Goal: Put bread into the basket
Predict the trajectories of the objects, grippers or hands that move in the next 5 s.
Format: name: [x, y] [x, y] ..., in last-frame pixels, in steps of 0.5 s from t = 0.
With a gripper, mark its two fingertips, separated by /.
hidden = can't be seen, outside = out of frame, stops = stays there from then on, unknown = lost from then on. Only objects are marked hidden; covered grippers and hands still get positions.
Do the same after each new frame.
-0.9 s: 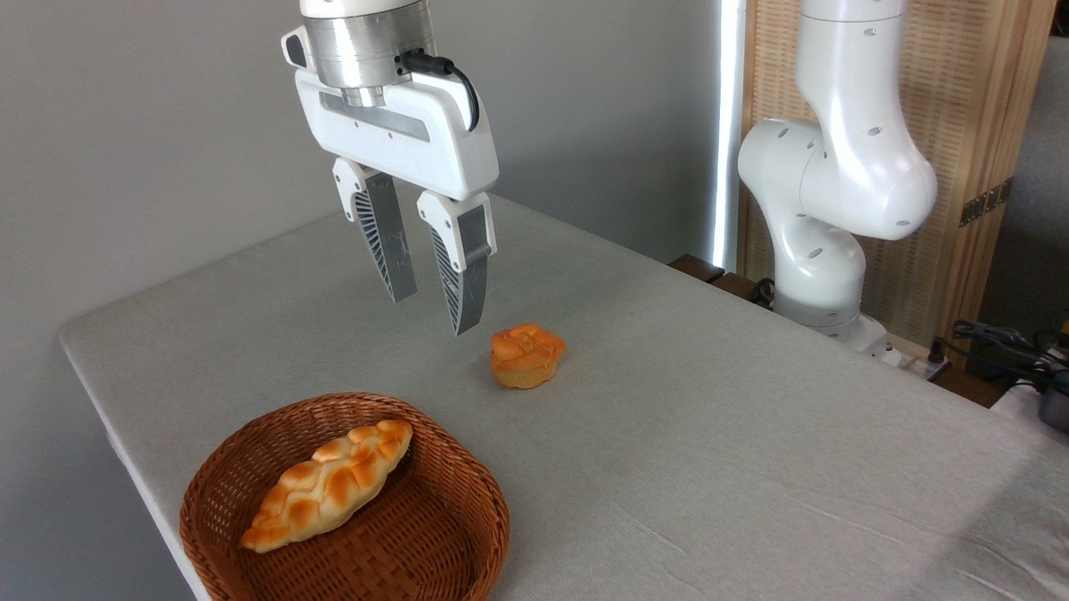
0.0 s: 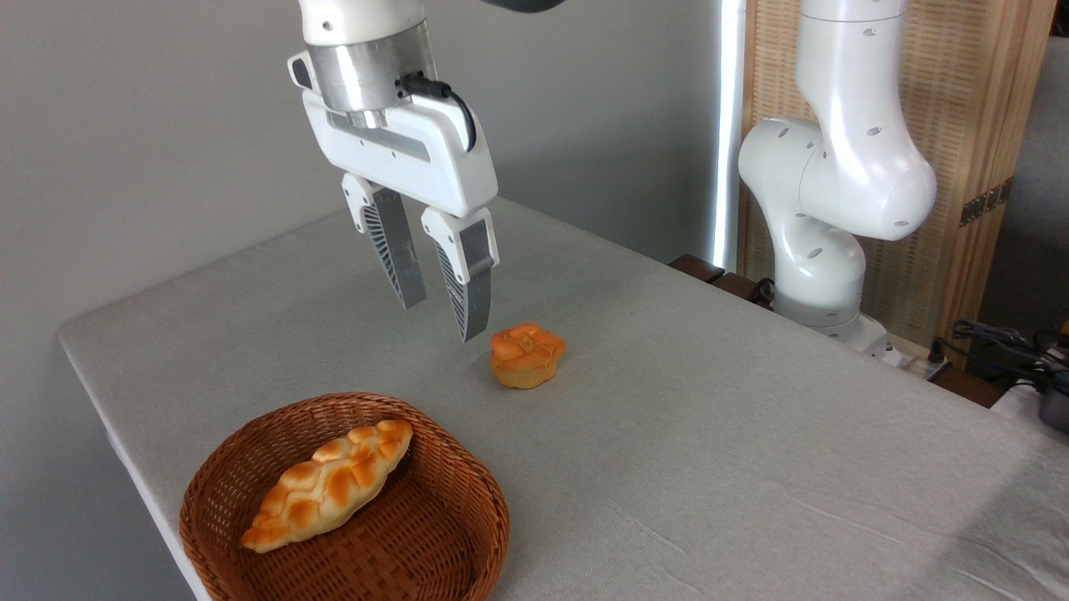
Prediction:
round orange bread roll: [526, 356] [526, 356] [526, 356] [526, 356] [525, 356] [525, 356] [528, 347] [454, 454] [403, 544] [399, 555] [399, 556]
robot gripper: [414, 304]/[474, 337] [481, 299]/[531, 331] [486, 312]/[534, 347] [488, 324]/[534, 361] [493, 332]/[533, 364] [499, 339]/[532, 367] [508, 334]/[534, 357] [431, 439]/[459, 464] [378, 529]/[410, 556] [362, 535]/[400, 568] [335, 481]/[390, 526]

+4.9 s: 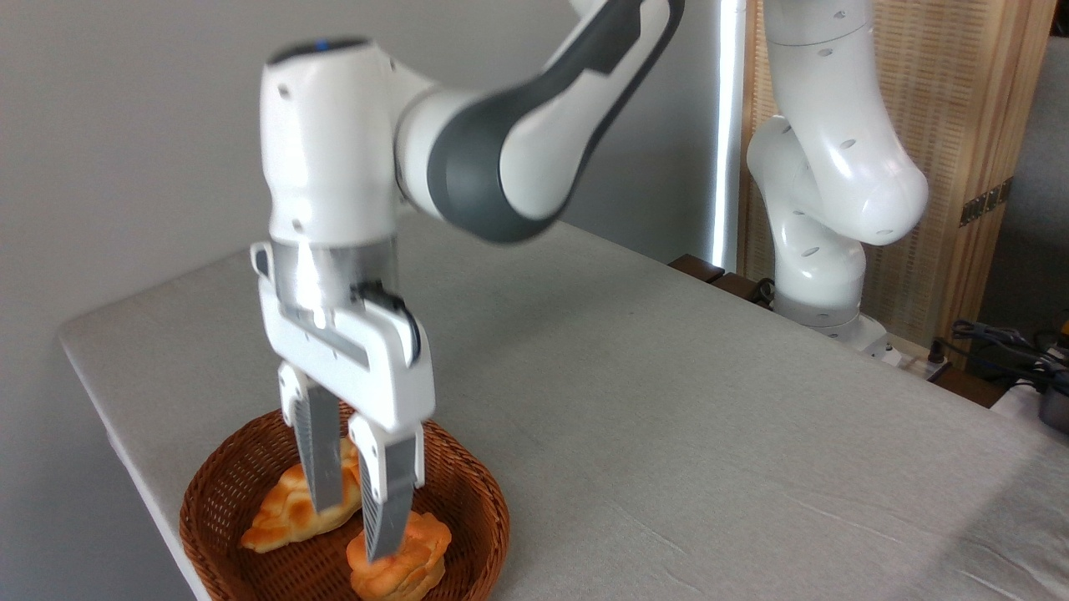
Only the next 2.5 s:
robot gripper: [327, 509]/[382, 556] [363, 370]/[421, 406] [379, 299]/[438, 331] [381, 279]/[441, 311] stops

